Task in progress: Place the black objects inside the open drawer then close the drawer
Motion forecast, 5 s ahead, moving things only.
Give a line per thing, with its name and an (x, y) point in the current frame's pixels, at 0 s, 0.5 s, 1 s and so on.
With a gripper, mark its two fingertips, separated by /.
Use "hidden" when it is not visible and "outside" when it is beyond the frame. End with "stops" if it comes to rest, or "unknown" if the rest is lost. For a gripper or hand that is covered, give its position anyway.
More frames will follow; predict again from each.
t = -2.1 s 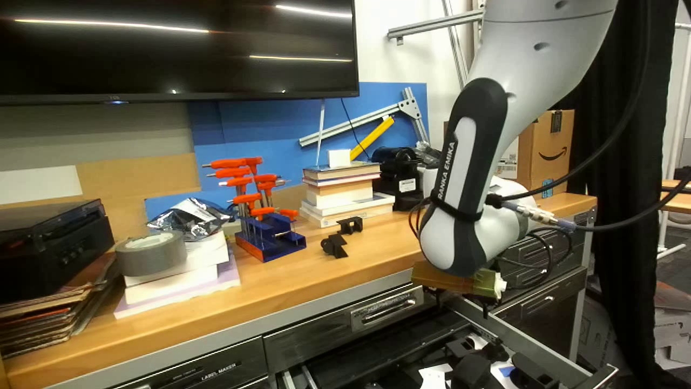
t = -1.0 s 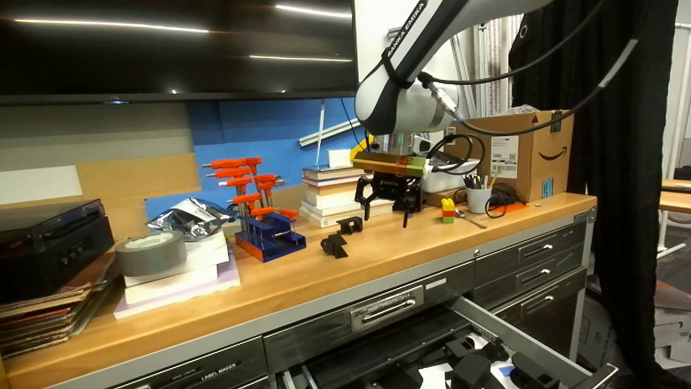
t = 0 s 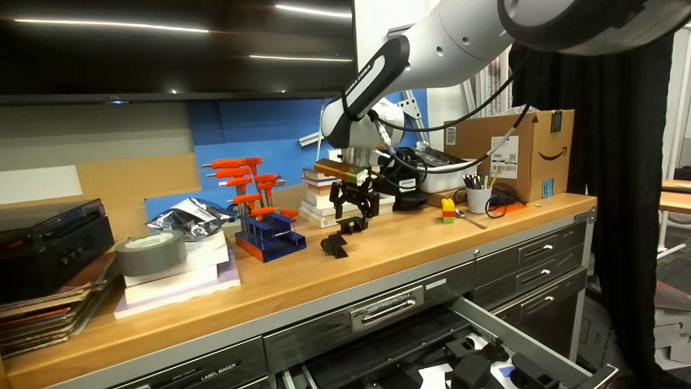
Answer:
small black plastic bracket: (350, 225) (350, 225) (350, 225) (347, 225) (347, 227) (346, 227) (350, 227) (361, 227) (383, 225) (398, 228) (424, 249)
gripper: (365, 229)/(340, 219) (358, 223)/(337, 211) (360, 225)/(341, 213) (357, 228)/(338, 215) (354, 234)/(331, 223) (352, 234)/(333, 226) (348, 233)/(341, 230) (359, 234)/(354, 233) (390, 232)/(386, 232) (404, 236)/(399, 236) (422, 248)/(416, 249)

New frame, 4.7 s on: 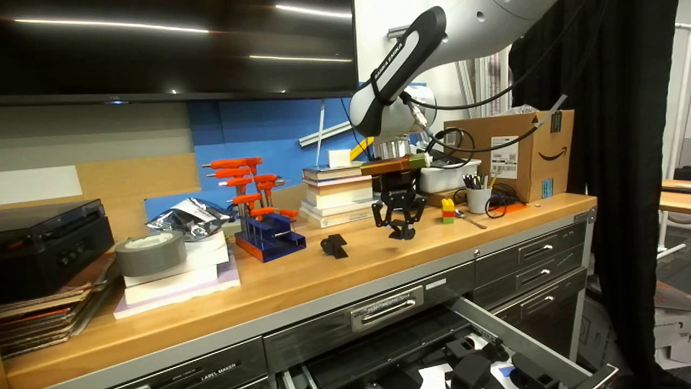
small black plastic bracket: (402, 230) (436, 259) (472, 298) (509, 370) (501, 371) (498, 373) (493, 375) stops
gripper: (409, 239)/(403, 240) (434, 257)/(427, 258) (483, 310)/(475, 310) (527, 380)/(519, 379) (513, 376)/(506, 374) (513, 382)/(506, 380) outside outside outside/(485, 379) (520, 373)/(473, 359) (486, 321)/(442, 312)

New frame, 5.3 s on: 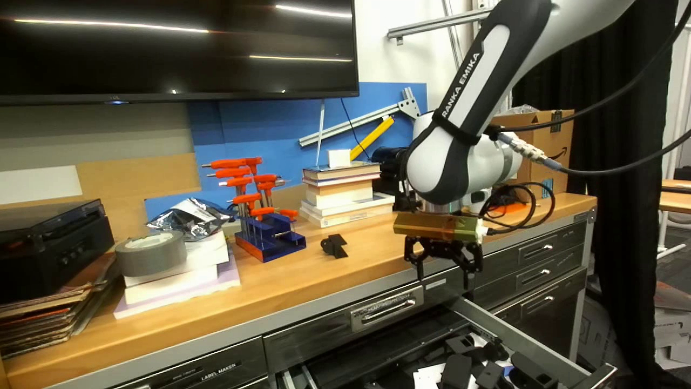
black angular plastic mount: (334, 246) (334, 246) (334, 246) (334, 246) (334, 246) (334, 246) (335, 246) (335, 246) (338, 246) (353, 246) (368, 246)
gripper: (465, 286)/(423, 279) (434, 253)/(393, 250) (390, 243)/(351, 243) (360, 242)/(325, 243) (349, 244)/(315, 244) (350, 242)/(318, 244) (354, 245)/(323, 248) (359, 246)/(327, 250) (365, 248)/(332, 252) (360, 249)/(345, 251) (368, 249)/(356, 251)

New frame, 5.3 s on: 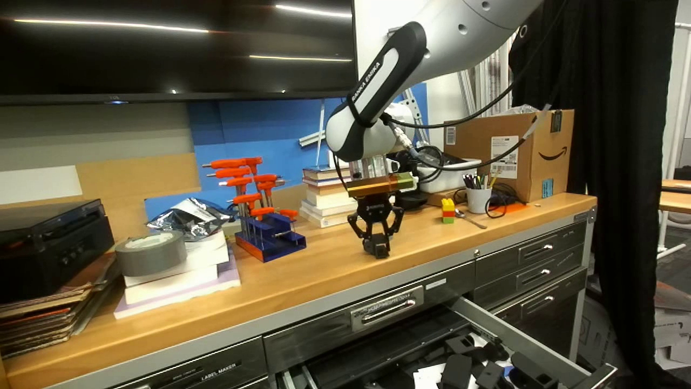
black angular plastic mount: (376, 246) (411, 260) (440, 298) (452, 336) (452, 360) (453, 379) hidden hidden hidden hidden hidden
gripper: (387, 249)/(374, 252) (428, 260)/(413, 262) (456, 301)/(438, 301) (470, 346)/(450, 340) (468, 368)/(449, 358) outside/(453, 382) outside outside outside outside/(427, 376) (488, 387)/(443, 364)

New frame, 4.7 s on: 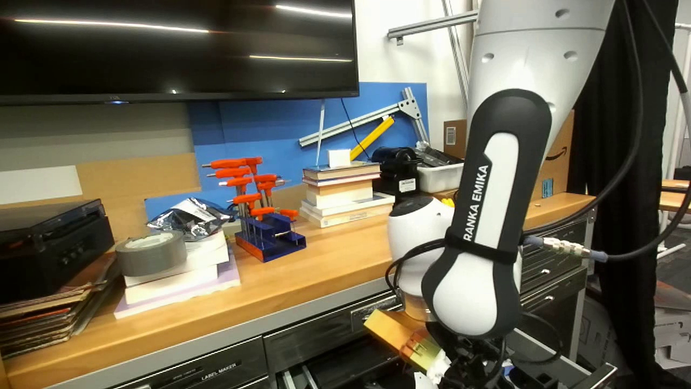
black angular plastic mount: hidden hidden hidden hidden hidden (434, 375) (420, 367) (402, 357) (395, 354) stops
metal drawer with black front: (445, 365) (445, 365) (445, 365) (445, 365) (436, 365) (423, 364) (405, 364) (390, 363) (384, 363) stops
gripper: outside/(427, 368) (501, 388)/(453, 367) outside outside outside outside outside/(430, 374) outside/(405, 356) (431, 368)/(398, 337) (481, 358)/(440, 333) (524, 376)/(471, 363)

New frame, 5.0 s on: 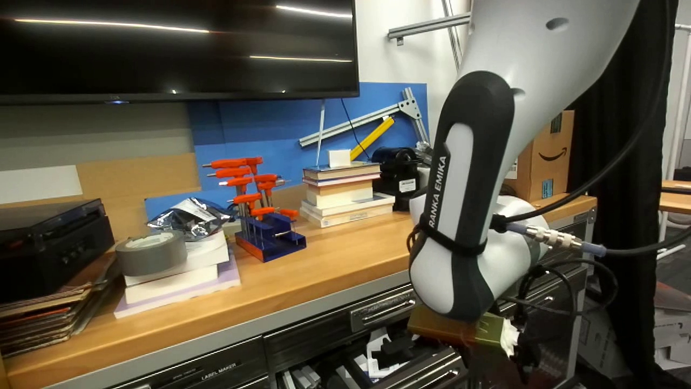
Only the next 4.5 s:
metal drawer with black front: (382, 363) (382, 363) (379, 362) (376, 362) (372, 361) (368, 360) (363, 358) stops
gripper: (524, 376)/(471, 363) (525, 387)/(471, 384) outside outside outside outside outside/(380, 382) outside/(378, 380) outside outside/(453, 386)

